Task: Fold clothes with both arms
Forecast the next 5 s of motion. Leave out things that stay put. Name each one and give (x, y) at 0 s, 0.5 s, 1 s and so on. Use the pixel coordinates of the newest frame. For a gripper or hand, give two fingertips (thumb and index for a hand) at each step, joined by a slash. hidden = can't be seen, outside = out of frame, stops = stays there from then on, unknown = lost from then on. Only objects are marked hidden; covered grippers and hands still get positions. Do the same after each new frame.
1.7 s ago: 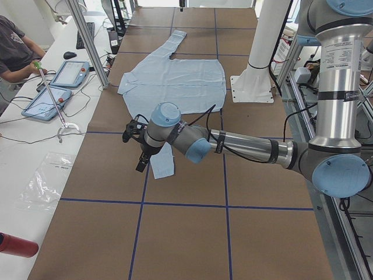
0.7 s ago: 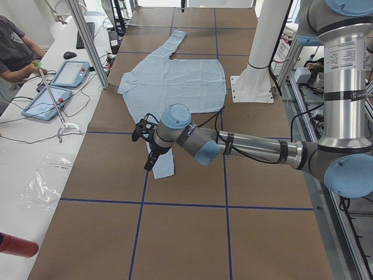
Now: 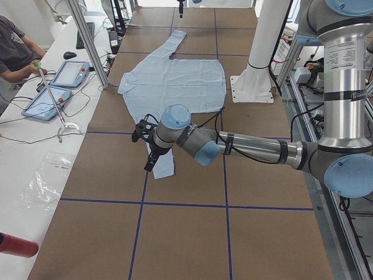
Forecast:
human hand: (40, 64)/(46, 71) (40, 64)/(46, 71) (40, 64)/(46, 71) (40, 64)/(46, 71) (39, 64)/(46, 71) (39, 64)/(46, 72) (37, 62)/(44, 72) (32, 60)/(40, 73) outside outside outside
robot's right gripper: (181, 19)/(181, 15) (173, 25)/(174, 20) (173, 31)/(172, 27) (174, 33)/(173, 28) (175, 33)/(174, 30) (175, 33)/(175, 32) (172, 31)/(172, 31) (170, 42)/(170, 42) (157, 65)/(157, 65) (150, 77)/(150, 77) (150, 82)/(150, 82)

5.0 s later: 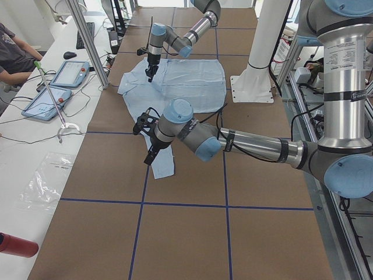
robot's left gripper: (147, 161)/(156, 144) (154, 168)/(162, 151) (161, 172)/(167, 155) (172, 171)/(173, 156) (170, 173)/(172, 159) (170, 175)/(171, 163) (171, 171)/(171, 168) (169, 156)/(169, 156) (163, 112)/(163, 112) (164, 77)/(164, 77) (163, 61)/(163, 61)
robot's right gripper: (150, 82)/(150, 82) (148, 86)/(154, 83) (152, 80)/(159, 77) (156, 76)/(163, 74) (156, 76)/(163, 74) (157, 76)/(164, 74) (157, 76)/(164, 74) (157, 75)/(164, 73) (161, 63)/(167, 61) (161, 51)/(167, 49) (163, 48)/(168, 45)

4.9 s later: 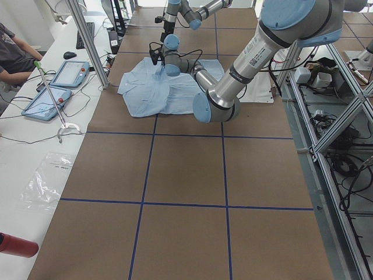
robot's left gripper: (163, 64)/(163, 64) (164, 56)/(164, 56) (166, 57)/(165, 52) (172, 58)/(168, 45) (175, 64)/(172, 50) stops
robot's right gripper: (163, 48)/(168, 46) (163, 47)/(168, 45) (166, 46)/(171, 44) (177, 53)/(181, 50) (196, 59)/(202, 56) (211, 61)/(217, 57) (214, 62)/(219, 58) (214, 63)/(219, 59) (214, 63)/(219, 59) (214, 63)/(217, 60) (214, 61)/(214, 61)

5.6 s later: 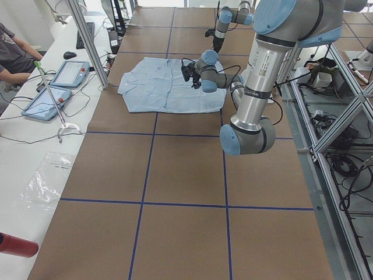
light blue shirt: (174, 86) (174, 86) (174, 86) (174, 86) (173, 86) (173, 85) (172, 84) (168, 85) (165, 85) (161, 85) (157, 85)
robot's left gripper: (192, 86)/(188, 74) (211, 106)/(207, 96) (218, 113)/(214, 105) (223, 113)/(219, 106) (221, 111)/(221, 110) (220, 106)/(220, 106) (224, 98)/(224, 98) (221, 82)/(221, 82) (190, 83)/(190, 83) (166, 90)/(166, 90) (145, 99)/(145, 99)
robot's right gripper: (212, 60)/(212, 60) (212, 59)/(212, 59) (212, 59)/(212, 59) (212, 59)/(212, 59) (212, 59)/(212, 59) (212, 59)/(212, 59) (217, 55)/(217, 55) (214, 46)/(214, 46) (192, 46)/(192, 46) (169, 46)/(169, 46) (156, 48)/(156, 48)

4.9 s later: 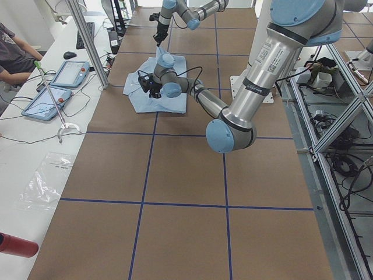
light blue shirt: (157, 85) (156, 86) (156, 86) (156, 86) (156, 86) (156, 86) (156, 86) (156, 86) (156, 86) (166, 82) (177, 77)
robot's left gripper: (150, 97)/(150, 97) (138, 105)/(137, 105) (135, 108)/(135, 108) (134, 110)/(134, 110) (132, 112)/(131, 110) (132, 111)/(131, 109) (133, 111)/(132, 109) (133, 111)/(132, 109) (134, 112)/(133, 110) (134, 111)/(133, 109) (143, 103)/(142, 101)
robot's right gripper: (158, 47)/(158, 47) (152, 51)/(152, 51) (150, 53)/(150, 53) (148, 54)/(149, 53) (147, 55)/(153, 52) (166, 56)/(173, 54) (175, 57)/(181, 55) (177, 60)/(183, 58) (178, 60)/(180, 60) (184, 56)/(185, 56) (215, 52)/(215, 52)

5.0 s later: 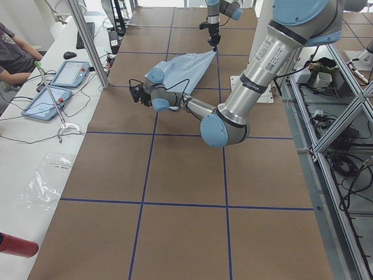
light blue shirt: (178, 77) (187, 76) (195, 75) (200, 74) (200, 74) (199, 75) (190, 79) (177, 86) stops
robot's left gripper: (144, 103)/(143, 100) (156, 97)/(155, 94) (180, 96)/(178, 92) (191, 101)/(186, 95) (192, 103)/(188, 98) (187, 102)/(187, 102) (162, 101)/(162, 101) (133, 97)/(133, 97) (134, 96)/(132, 90) (142, 100)/(140, 93) (143, 101)/(141, 94)
robot's right gripper: (217, 51)/(217, 51) (239, 49)/(241, 47) (221, 46)/(228, 41) (198, 47)/(207, 44) (196, 48)/(205, 44) (196, 48)/(205, 45) (196, 49)/(205, 45) (193, 50)/(202, 47) (194, 62)/(202, 60) (204, 73)/(214, 72) (207, 76)/(217, 75)

